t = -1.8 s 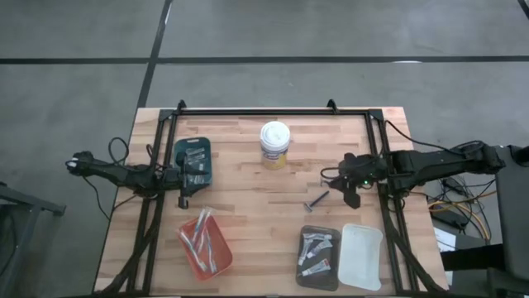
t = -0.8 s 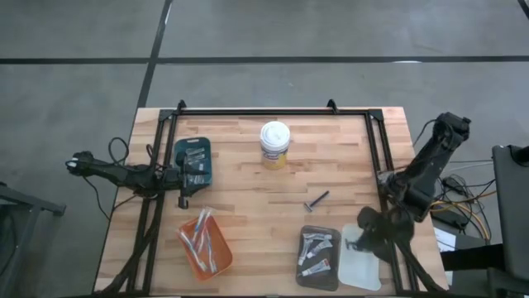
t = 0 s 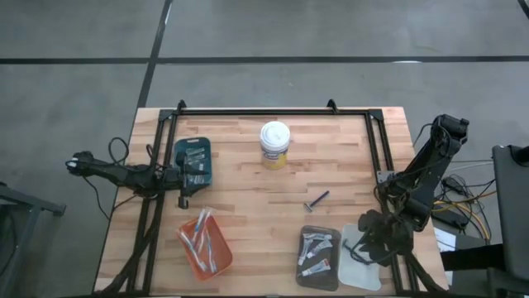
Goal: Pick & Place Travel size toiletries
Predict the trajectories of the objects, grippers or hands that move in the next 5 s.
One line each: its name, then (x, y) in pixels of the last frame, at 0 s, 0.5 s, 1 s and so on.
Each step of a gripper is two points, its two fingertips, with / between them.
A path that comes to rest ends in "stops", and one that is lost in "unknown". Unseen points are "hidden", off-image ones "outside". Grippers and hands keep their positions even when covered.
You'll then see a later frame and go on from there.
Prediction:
robot's right gripper: (360, 250)/(360, 245) (347, 237)/(345, 230) (329, 213)/(329, 205) (323, 201)/(322, 194) (324, 192)/(323, 186) (320, 191)/(317, 187) (318, 198)/(315, 195) (321, 201)/(318, 198) (321, 200)/(321, 200) (321, 190)/(321, 190) (322, 203)/(322, 202)

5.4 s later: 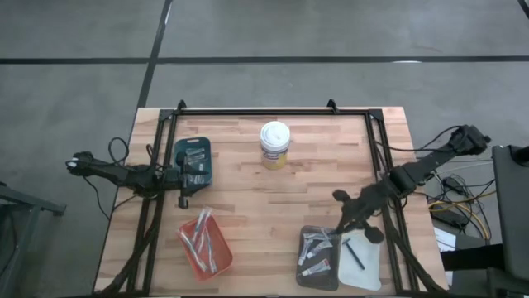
dark blue razor: (336, 232) (347, 240) (356, 246) stops
robot's right gripper: (337, 232)/(337, 231) (356, 246)/(355, 246) (362, 243)/(362, 243) (361, 241)/(360, 236) (363, 243)/(361, 235) (342, 219)/(341, 211) (344, 221)/(341, 213) (358, 207)/(355, 199) (358, 196)/(357, 187) (363, 204)/(360, 196) (348, 197)/(347, 189)

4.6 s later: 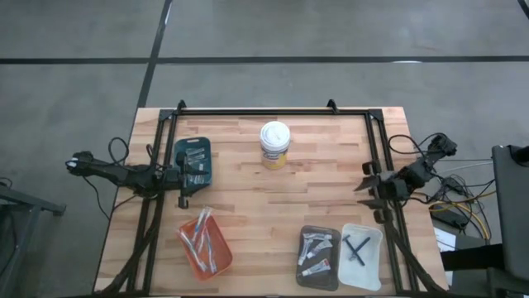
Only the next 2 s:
robot's right gripper: (359, 201)/(357, 193) (347, 195)/(345, 187) (338, 192)/(336, 185) (335, 195)/(333, 188) (335, 195)/(333, 188)

